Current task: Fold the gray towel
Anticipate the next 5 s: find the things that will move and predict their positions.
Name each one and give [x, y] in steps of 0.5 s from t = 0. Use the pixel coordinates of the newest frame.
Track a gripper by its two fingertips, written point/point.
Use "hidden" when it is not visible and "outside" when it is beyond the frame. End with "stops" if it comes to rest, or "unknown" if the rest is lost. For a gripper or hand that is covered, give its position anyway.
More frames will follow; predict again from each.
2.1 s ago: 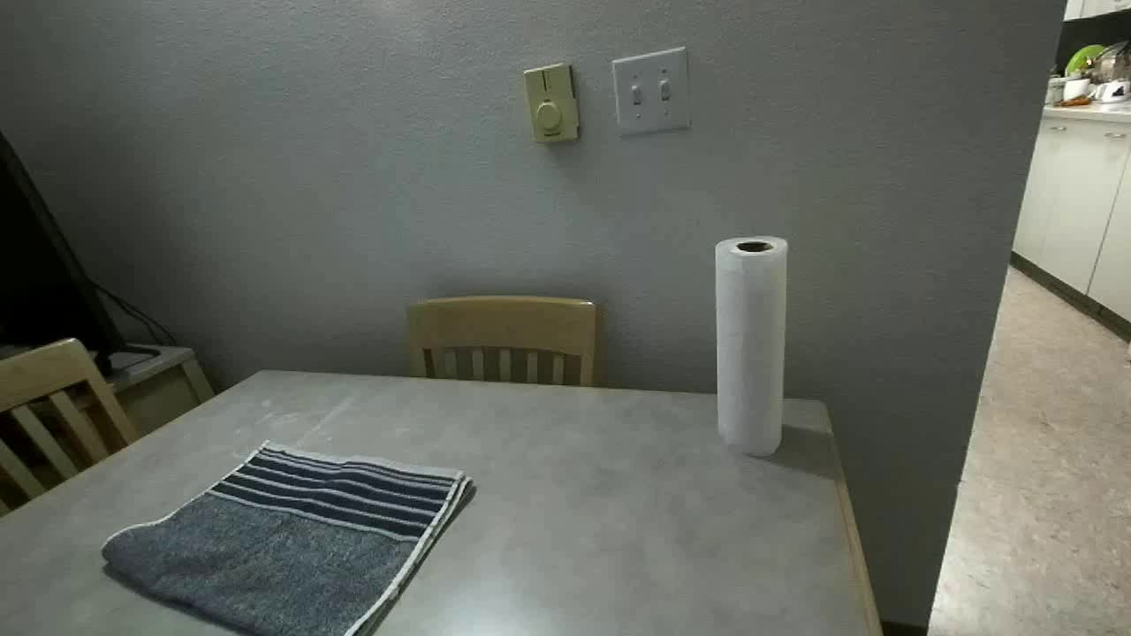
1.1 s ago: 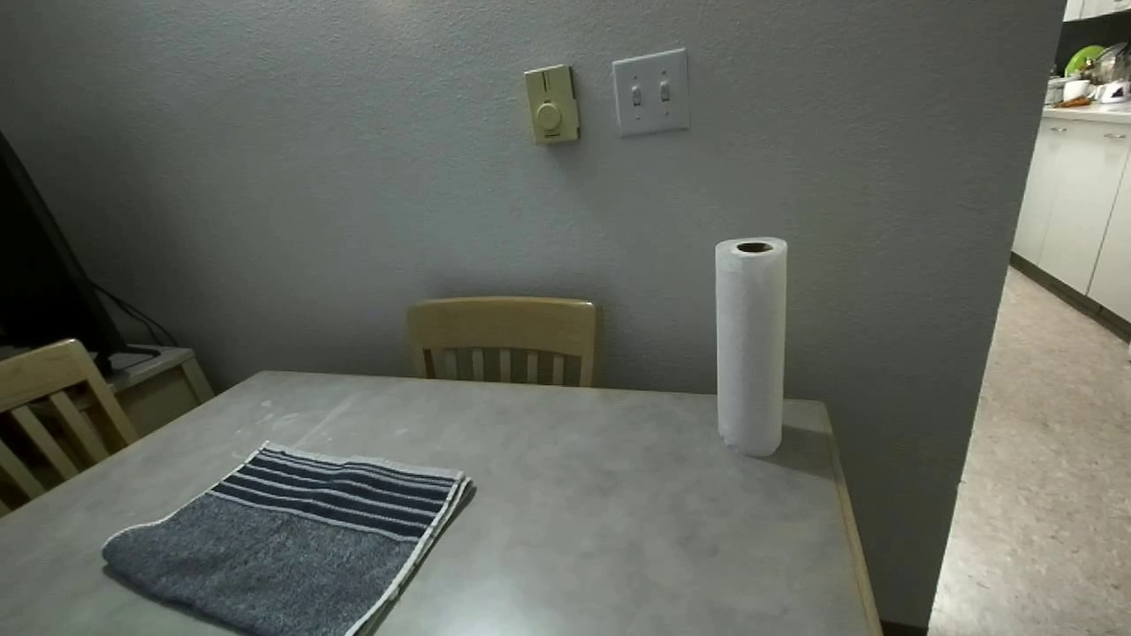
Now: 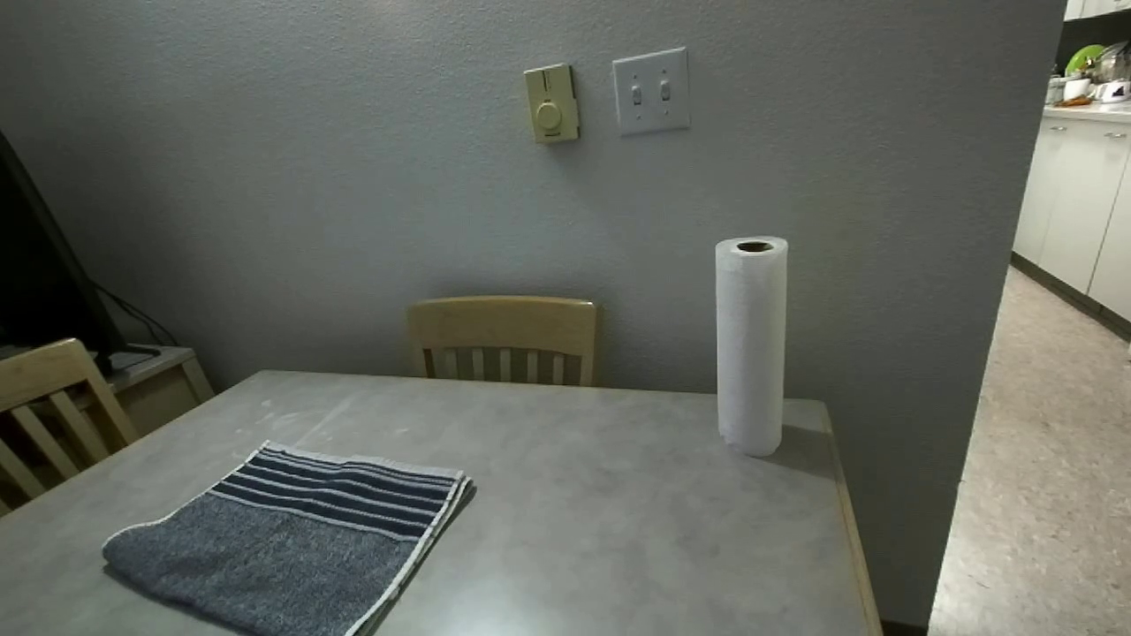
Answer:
black robot gripper: outside outside outside outside [74, 558]/[12, 532] [107, 547]/[44, 520] [156, 510]/[95, 489] [205, 471]/[148, 456] [210, 470]/[157, 456] [211, 471]/[163, 458] [201, 474]/[160, 463]

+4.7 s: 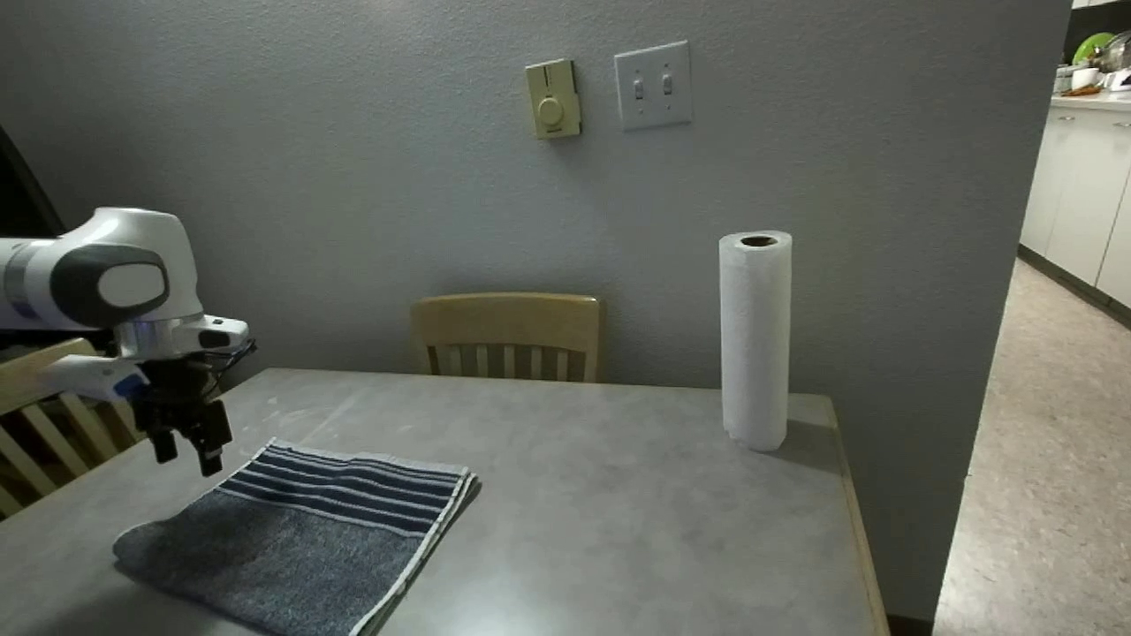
gray striped towel: [295, 534] [303, 534] [310, 534] [318, 534] [329, 534] [344, 532] [364, 528] stops
black robot gripper: [212, 472]/[166, 459] [191, 475]/[154, 467] [169, 479]/[142, 474] [161, 483]/[141, 482] [204, 489]/[183, 487] [248, 491]/[226, 490] [281, 484]/[261, 488] [291, 482]/[271, 488] [291, 482]/[275, 486] stops

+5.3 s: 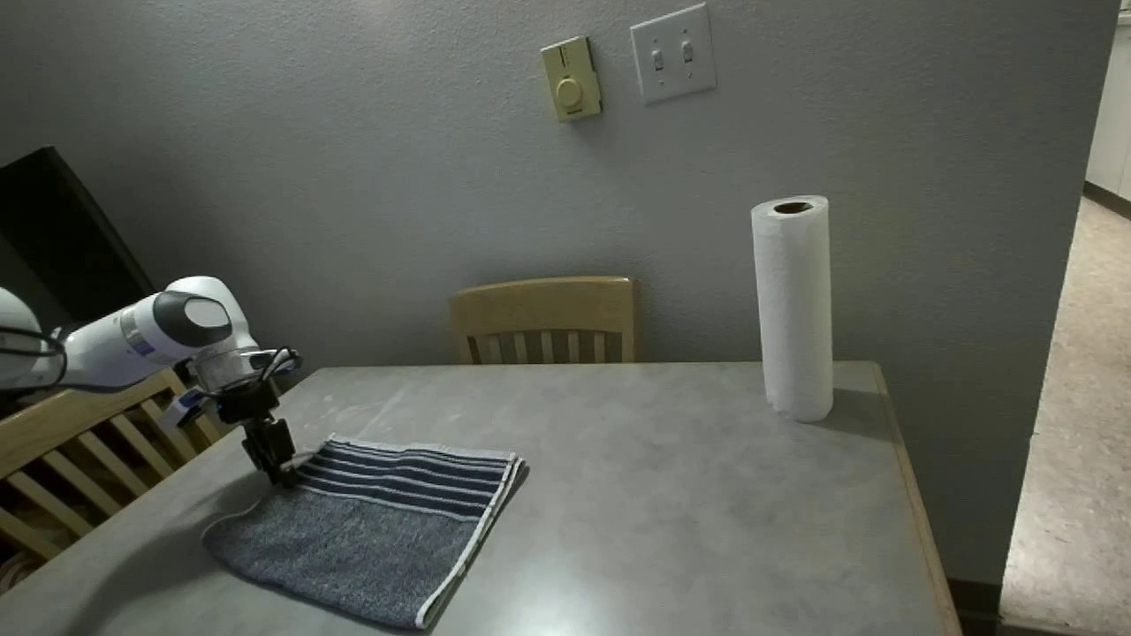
gray striped towel: [368, 528] [368, 528] [368, 524] [369, 519] [369, 516] [369, 516] [367, 515] [363, 508] [359, 497] [356, 487] [355, 485]
black robot gripper: [288, 484]/[283, 486] [290, 486]/[284, 488] [293, 478]/[288, 480] [296, 470]/[291, 472] [299, 465]/[293, 466] [299, 465]/[293, 466] [296, 462]/[291, 464] [298, 448]/[293, 450] [303, 426]/[297, 428] [307, 404]/[302, 406] [308, 403]/[302, 405]

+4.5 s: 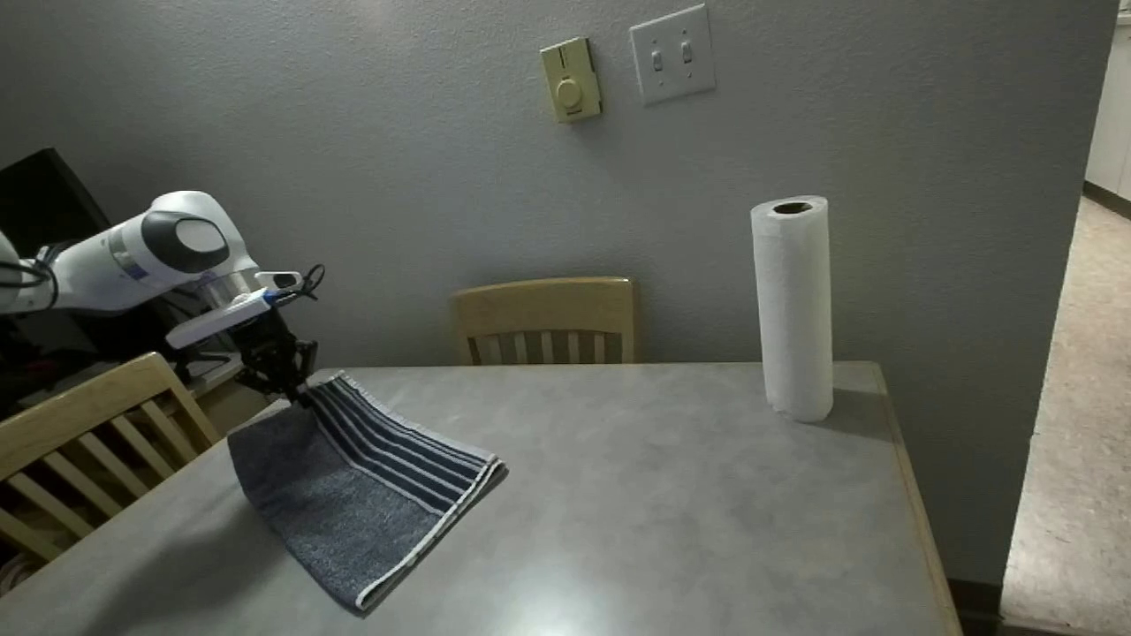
gray striped towel: [355, 486] [355, 485] [355, 485] [355, 481] [353, 472] [351, 463] [354, 458] [361, 456] [368, 454] [356, 444] [364, 459]
black robot gripper: [308, 403]/[302, 405] [308, 403]/[302, 405] [308, 403]/[302, 405] [308, 398]/[302, 400] [308, 384]/[302, 386] [308, 370]/[302, 372] [315, 367]/[309, 369] [328, 372]/[322, 375] [341, 377]/[336, 381] [315, 373]/[308, 377] [315, 420]/[309, 426]

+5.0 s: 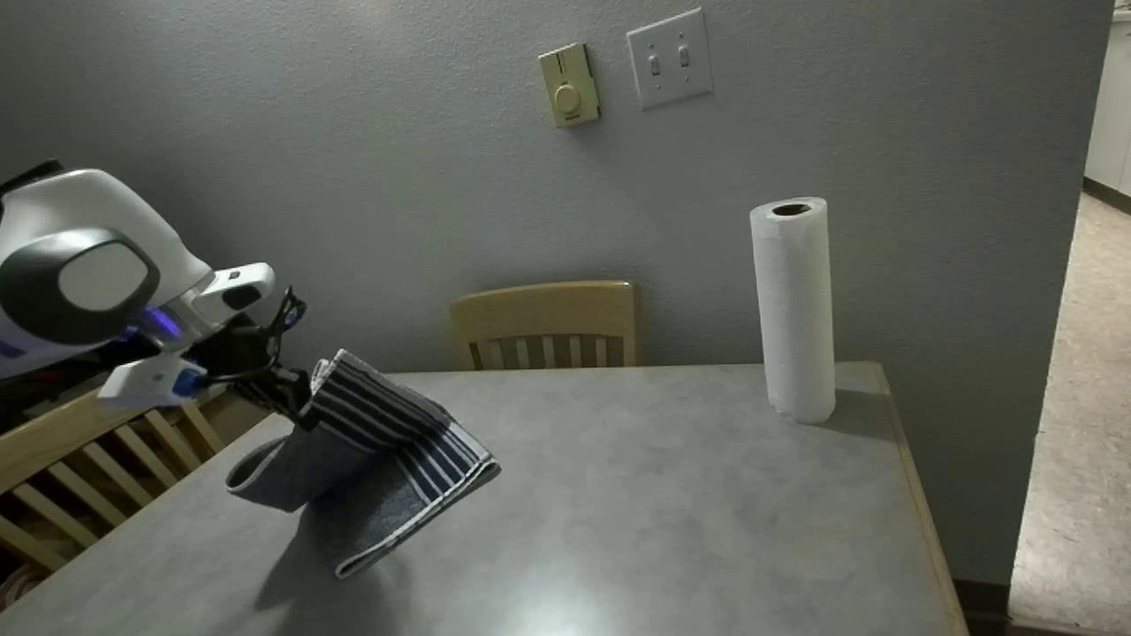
gray striped towel: [364, 459] [372, 476] [385, 476] [394, 492] [396, 496] stops
black robot gripper: [315, 420]/[309, 426] [333, 459]/[327, 462] [363, 434]/[357, 437] [374, 419]/[353, 429] [372, 372]/[328, 401] [328, 351]/[278, 382] [306, 354]/[260, 381] [310, 375]/[271, 398] [313, 408]/[286, 426] [306, 452]/[294, 461] [315, 472]/[307, 480]

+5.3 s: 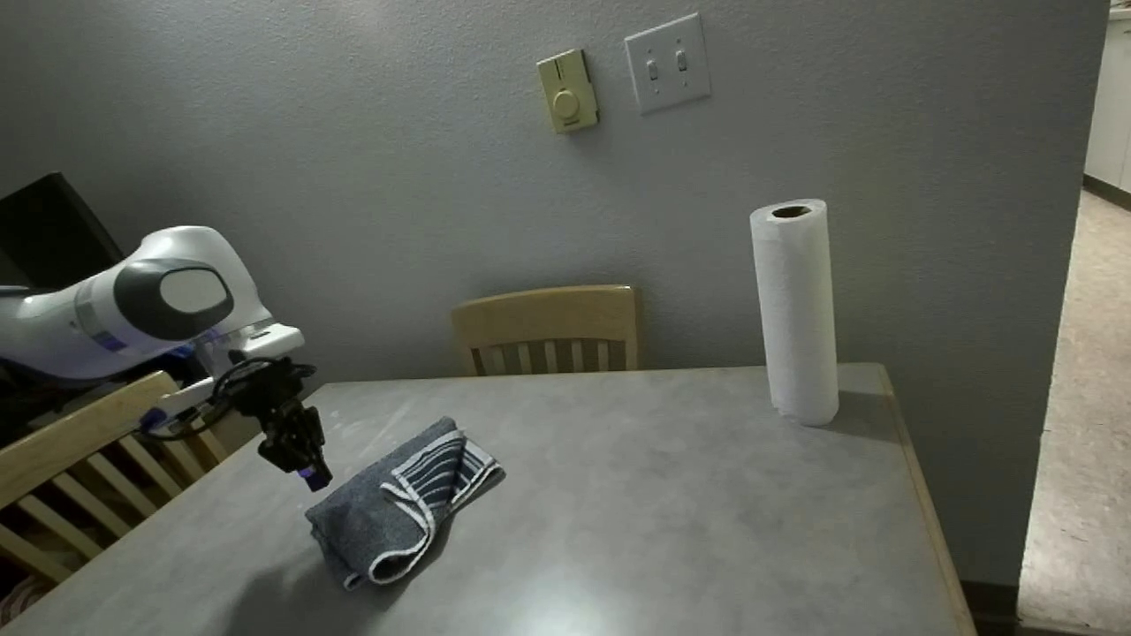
black robot gripper: [325, 477]/[318, 486] [348, 467]/[343, 474] [365, 475]/[359, 482] [368, 480]/[360, 487] [370, 483]/[363, 490] [378, 485]/[372, 492] [385, 486]/[378, 495] [389, 496]/[382, 505] [392, 488]/[384, 500] [389, 478]/[380, 502] [385, 469]/[376, 505]

